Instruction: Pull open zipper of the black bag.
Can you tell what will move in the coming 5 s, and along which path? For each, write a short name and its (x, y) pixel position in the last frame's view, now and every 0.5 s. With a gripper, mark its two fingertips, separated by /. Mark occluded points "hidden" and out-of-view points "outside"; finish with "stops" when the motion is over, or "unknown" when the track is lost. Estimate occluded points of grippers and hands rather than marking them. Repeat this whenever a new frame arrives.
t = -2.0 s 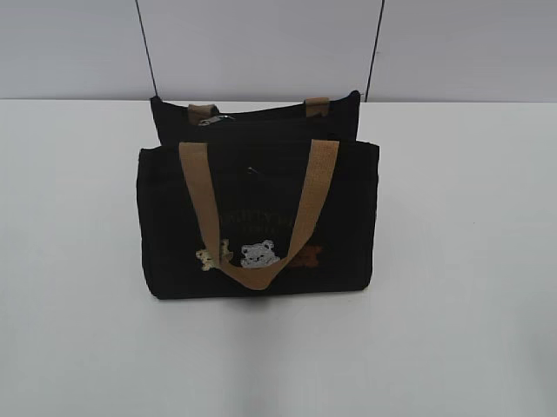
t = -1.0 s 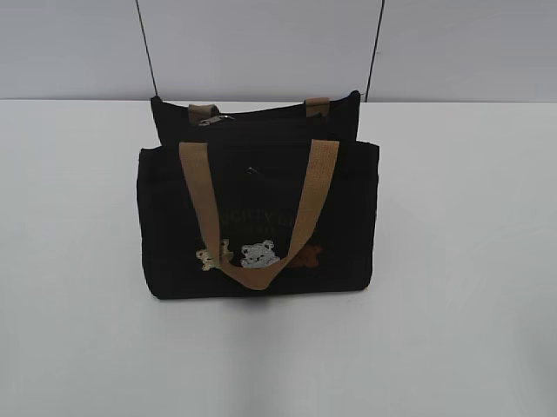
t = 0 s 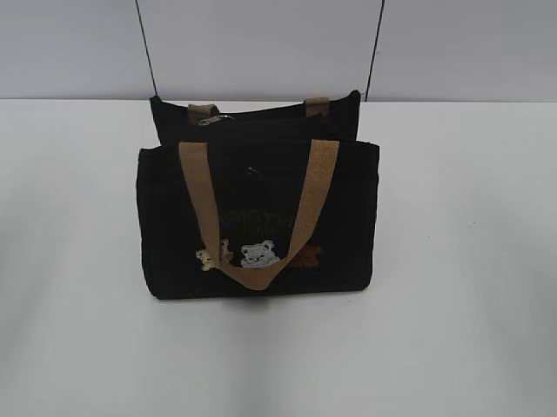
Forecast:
robot's left gripper: outside (32, 24)/(54, 61) (118, 61)/(124, 94) (155, 83)/(157, 113) (156, 89)/(157, 108) (163, 95)/(165, 126) (168, 114)/(168, 118) (170, 109)/(171, 112) stops
robot's right gripper: outside outside outside outside (195, 49)/(234, 57) (191, 39)/(231, 47) (191, 67)/(230, 72) (193, 93)/(234, 97) (197, 97)/(247, 105) (192, 118)/(241, 127) (190, 116)/(239, 126)

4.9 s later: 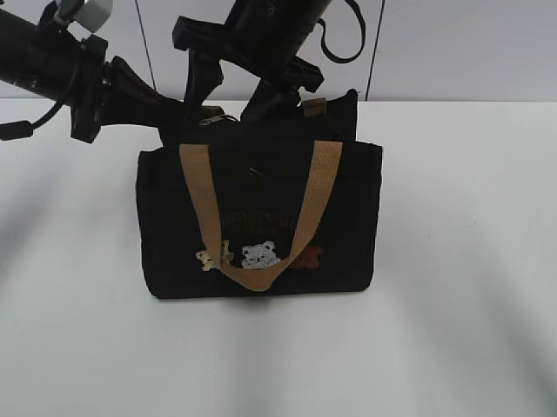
black tote bag with tan straps: (259, 204) (261, 202) (264, 200) (268, 195) (275, 186) (277, 182) (278, 185) (277, 193) stops
metal zipper pull: (217, 119) (218, 117) (220, 114) (239, 105) (281, 88) (337, 62) (351, 50) hidden hidden hidden hidden
robot's left gripper: (171, 109)/(171, 113) (171, 109)/(171, 112) (171, 109)/(171, 112) (169, 115)/(170, 118) (170, 118)/(170, 121) (169, 119)/(169, 122) (168, 119)/(168, 123) (138, 66)/(152, 89) outside outside outside
robot's right gripper: (190, 116)/(239, 126) (205, 119)/(223, 123) (215, 119)/(216, 120) (236, 97)/(236, 97) (274, 78)/(274, 78) (328, 55)/(328, 55) (345, 39)/(345, 39) (294, 50)/(343, 26) outside outside outside

